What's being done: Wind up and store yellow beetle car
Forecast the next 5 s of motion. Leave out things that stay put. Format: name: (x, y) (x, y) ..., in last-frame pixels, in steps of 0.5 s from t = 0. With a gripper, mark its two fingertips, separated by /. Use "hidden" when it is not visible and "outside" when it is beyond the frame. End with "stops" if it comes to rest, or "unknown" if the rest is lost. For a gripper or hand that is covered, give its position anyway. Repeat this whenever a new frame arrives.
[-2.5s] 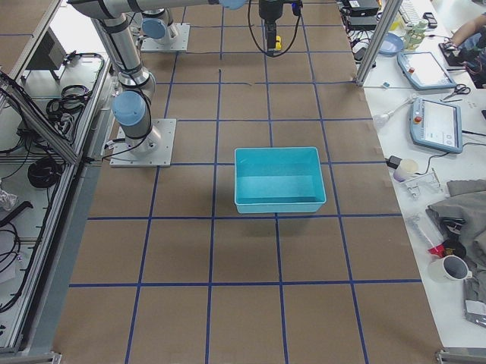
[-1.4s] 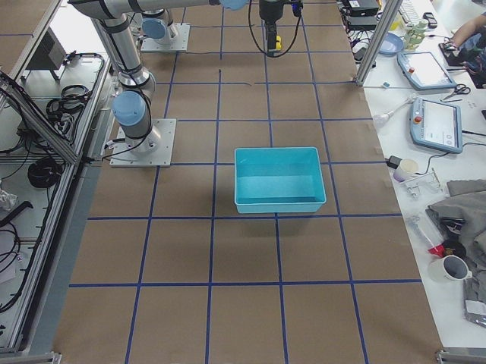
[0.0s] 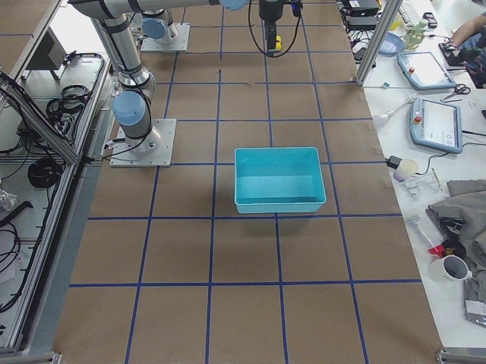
robot's left gripper: outside outside outside outside/(265, 7) (274, 9)/(264, 16) (282, 20)/(268, 22) (286, 32)/(270, 32) (287, 38)/(272, 39) (287, 42)/(272, 42) stops

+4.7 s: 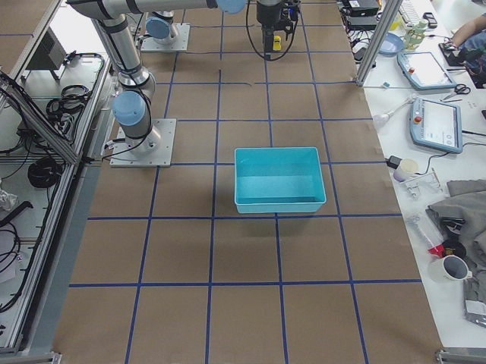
yellow beetle toy car: (277, 43) (277, 43) (277, 42) (277, 38) (277, 35) (276, 34) (279, 48) (286, 81) (294, 116) (302, 147) (302, 147)
robot's left gripper: (286, 44)/(271, 45) (285, 44)/(271, 45) (281, 45)/(274, 45) (281, 40)/(274, 41) (280, 34)/(273, 35) (278, 30)/(271, 31) (283, 26)/(269, 28) (284, 24)/(270, 27) (284, 18)/(270, 24) (282, 14)/(270, 21) (282, 1)/(272, 9)

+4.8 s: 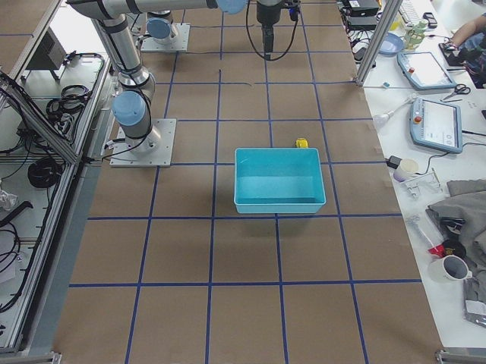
robot's left gripper: (282, 6)/(271, 13) outside/(271, 3) outside outside stops
robot's right gripper: (266, 45)/(267, 60) (266, 45)/(267, 60) (266, 45)/(267, 60) (266, 46)/(267, 61) (264, 55)/(267, 71) (265, 74)/(270, 89) (267, 93)/(272, 108) (271, 107)/(280, 121) (281, 117)/(295, 129) (289, 125)/(308, 132) (294, 136)/(315, 138)

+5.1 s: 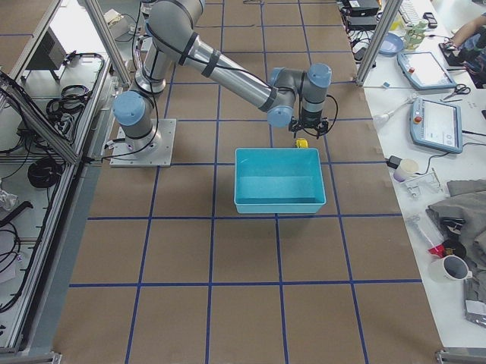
yellow beetle toy car: (302, 147) (302, 147) (302, 147) (302, 147) (304, 147) (306, 138) (302, 142) (295, 152) (288, 161) (281, 172) (274, 182)
robot's right gripper: (295, 138)/(316, 139) (297, 142)/(317, 140) (295, 144)/(314, 142) (294, 146)/(312, 144) (298, 147)/(307, 146) (301, 138)/(310, 137) (298, 124)/(308, 123) (292, 132)/(303, 132) (281, 159)/(292, 160) (269, 175)/(280, 176) (267, 181)/(277, 180)

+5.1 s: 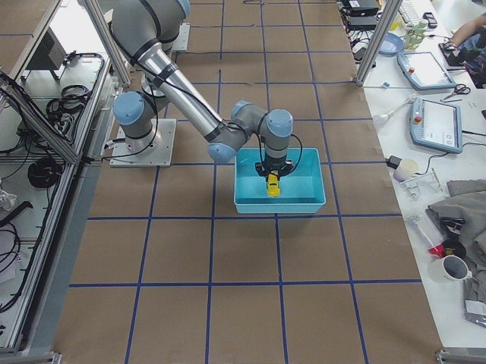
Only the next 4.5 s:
robot's right gripper: (267, 181)/(277, 181) (266, 182)/(276, 182) (261, 181)/(281, 181) (264, 179)/(286, 178) (266, 162)/(290, 164) (257, 132)/(283, 139) (252, 103)/(275, 113) (258, 73)/(277, 84) (260, 52)/(272, 65) (262, 41)/(266, 55)

